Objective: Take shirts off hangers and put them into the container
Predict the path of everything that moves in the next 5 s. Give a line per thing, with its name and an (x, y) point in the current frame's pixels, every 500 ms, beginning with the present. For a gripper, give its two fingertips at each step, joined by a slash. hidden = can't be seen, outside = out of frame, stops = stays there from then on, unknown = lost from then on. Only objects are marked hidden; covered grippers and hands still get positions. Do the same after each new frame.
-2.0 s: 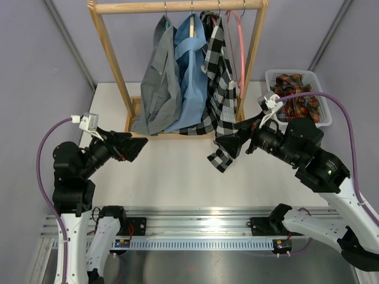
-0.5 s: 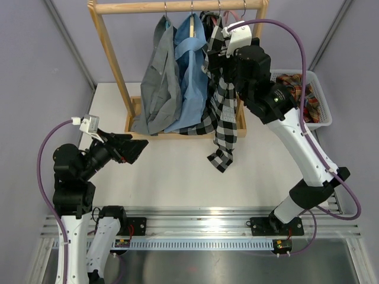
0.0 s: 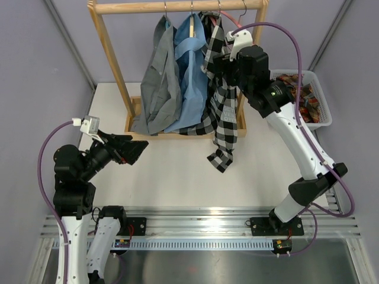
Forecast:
black and white checkered shirt: (217, 95) (217, 95) (217, 95) (217, 95) (220, 93) (219, 91) (225, 100) (234, 112) (241, 127) (240, 152) (240, 153)
pink hanger with wavy bar: (218, 46) (218, 46) (215, 46) (214, 46) (215, 45) (216, 45) (222, 55) (230, 69) (236, 88) (228, 135) (220, 142)
plain pink hanger: (239, 45) (239, 47) (239, 51) (238, 51) (239, 46) (240, 45) (240, 45) (240, 45) (240, 45) (236, 51) (229, 49)
robot's left gripper: (132, 136)/(147, 140) (133, 137)/(148, 141) (133, 137)/(148, 141) (133, 137)/(148, 141) (134, 138)/(148, 142) (134, 139)/(148, 143) (134, 139)/(148, 143) (134, 139)/(148, 144) (134, 139)/(148, 144) (138, 128)/(149, 133) (181, 128)/(192, 137)
robot's right gripper: (218, 72)/(241, 66) (218, 64)/(238, 58) (221, 66)/(225, 65) (223, 63)/(226, 62) (225, 54)/(228, 53) (225, 52)/(228, 52) (231, 46)/(234, 45) (249, 62)/(252, 61) (256, 105)/(259, 104) (257, 153)/(259, 152) (248, 159)/(249, 157)

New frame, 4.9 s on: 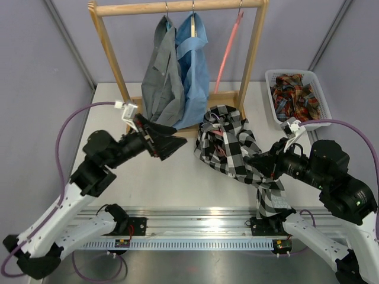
black and white checkered shirt: (240, 153) (240, 154) (240, 154) (240, 154) (240, 154) (239, 154) (231, 152) (227, 149) (225, 146) (222, 145) (209, 150)
pink hanger with wavy bar: (220, 142) (217, 140) (217, 140) (217, 140) (217, 140) (215, 141) (208, 135) (201, 127) (196, 119) (184, 113) (173, 118)
plain pink hanger: (229, 50) (232, 48) (230, 48) (228, 47) (235, 48) (235, 49) (232, 50) (234, 50) (237, 50) stops
grey shirt: (162, 83) (162, 83) (162, 83) (162, 83) (162, 83) (162, 83) (161, 83) (159, 80) (157, 78) (153, 76) (154, 76)
robot's left gripper: (176, 128)/(186, 137) (198, 126)/(213, 133) (206, 121)/(221, 128) (213, 120)/(227, 125) (216, 119)/(219, 120) (217, 122)/(219, 123) (205, 112)/(207, 113) (210, 97)/(212, 98) (196, 84)/(197, 85) (174, 79)/(175, 79) (137, 94)/(138, 95)
robot's right gripper: (249, 159)/(250, 158) (244, 157)/(246, 155) (243, 157)/(245, 155) (242, 156)/(244, 155) (244, 157)/(245, 156) (240, 162)/(251, 151) (242, 166)/(252, 155) (244, 178)/(252, 166) (249, 173)/(251, 170) (253, 168)/(253, 168) (275, 152)/(275, 152)

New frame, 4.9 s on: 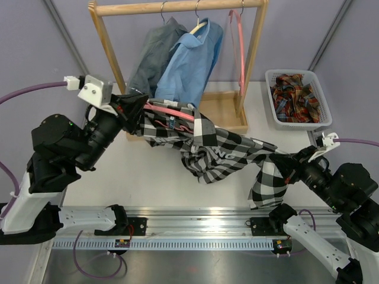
black and white checkered shirt: (212, 148) (191, 166) (187, 167) (185, 167) (189, 169) (215, 178) (222, 181) (216, 181) (211, 183) stops
pink hanger with wavy bar: (173, 117) (173, 127) (171, 129) (168, 132) (174, 132) (233, 157) (252, 167) (244, 168) (236, 174) (233, 176) (233, 176)
robot's left gripper: (142, 92)/(143, 93) (123, 110)/(124, 110) (120, 119)/(120, 120) (112, 125)/(112, 126) (112, 127)/(113, 127) (57, 113)/(57, 113) (125, 110)/(125, 110) (180, 125)/(196, 131) (205, 135)/(224, 143) (216, 139)/(236, 146) (217, 141)/(236, 147)
robot's right gripper: (272, 154)/(272, 154) (275, 145)/(275, 145) (266, 146)/(266, 146) (262, 145)/(262, 145) (268, 145)/(268, 145) (274, 155)/(274, 155) (266, 153)/(266, 153) (256, 154)/(256, 154) (249, 162)/(249, 162) (247, 165)/(247, 165) (248, 165)/(248, 165)

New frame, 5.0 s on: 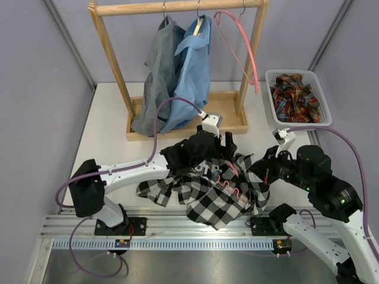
black and white checkered shirt: (209, 184) (209, 184) (209, 184) (209, 184) (209, 184) (214, 183) (218, 184) (208, 174) (207, 170) (205, 173) (205, 175)
pink hanger with wavy bar: (233, 176) (232, 176) (231, 176) (230, 176) (230, 176) (226, 176) (221, 174) (192, 162) (179, 162) (182, 167) (193, 175)
plain pink hanger: (239, 47) (243, 46) (243, 46) (243, 46) (244, 46) (240, 46) (240, 46) (244, 46) (237, 48) (235, 49) (231, 47)
robot's left gripper: (217, 141)/(235, 146) (222, 136)/(227, 137) (219, 127)/(220, 127) (215, 134)/(230, 137) (220, 139)/(233, 143) (229, 135)/(230, 135) (225, 134)/(225, 134) (172, 111)/(172, 111) (163, 115)/(164, 115) (163, 117)/(163, 117) (194, 130)/(194, 131)
robot's right gripper: (248, 165)/(248, 165) (249, 166)/(249, 166) (249, 166)/(249, 166) (249, 166)/(249, 166) (249, 166)/(249, 166) (249, 167)/(249, 167) (250, 167)/(250, 167) (255, 157)/(255, 157) (264, 151)/(264, 151) (246, 148)/(269, 150) (231, 156)/(243, 150)

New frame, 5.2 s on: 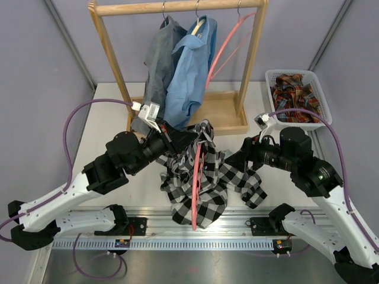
pink hanger with wavy bar: (197, 179) (211, 187) (189, 189) (189, 192) (214, 178) (233, 167) (244, 160) (248, 157) (250, 156) (252, 157) (248, 149)
plain pink hanger: (229, 46) (230, 49) (239, 50) (239, 47) (239, 47) (239, 48) (236, 49) (233, 49) (231, 48) stops
robot's left gripper: (196, 133)/(196, 133) (211, 142)/(211, 143) (178, 134)/(178, 134) (185, 140)/(185, 140) (215, 136)/(215, 136) (241, 135)/(241, 135) (252, 118)/(252, 118) (248, 121)/(248, 121) (241, 122)/(246, 124) (225, 123)/(246, 132) (168, 133)/(182, 143)
robot's right gripper: (226, 160)/(237, 154) (213, 166)/(222, 159) (213, 163)/(223, 156) (220, 159)/(233, 151) (237, 152)/(252, 144) (236, 156)/(251, 149) (236, 156)/(247, 152) (244, 153)/(248, 152) (247, 153)/(249, 152) (249, 154)/(251, 154) (245, 144)/(247, 143)

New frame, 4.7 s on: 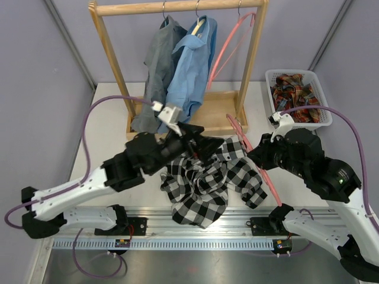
pink hanger with wavy bar: (252, 156) (245, 142) (242, 130) (252, 125) (256, 127) (258, 124) (252, 112) (244, 97) (234, 81) (235, 74) (246, 74)
plain pink hanger: (230, 47) (231, 47) (232, 48) (233, 48) (233, 49) (233, 50) (233, 50) (234, 49) (231, 48) (233, 48) (239, 50)
robot's left gripper: (203, 128)/(222, 138) (162, 140)/(177, 148) (161, 143)/(176, 151) (164, 144)/(180, 152) (165, 145)/(181, 153) (165, 145)/(181, 153) (164, 145)/(180, 153) (163, 145)/(178, 152) (163, 147)/(178, 154) stops
robot's right gripper: (249, 153)/(251, 153) (236, 135)/(238, 134) (241, 129)/(243, 128) (249, 124)/(251, 123) (256, 128)/(258, 127) (260, 131)/(262, 130) (261, 126)/(263, 124) (242, 97)/(244, 97) (230, 77)/(232, 77) (224, 64)/(225, 65) (245, 64)/(245, 65)

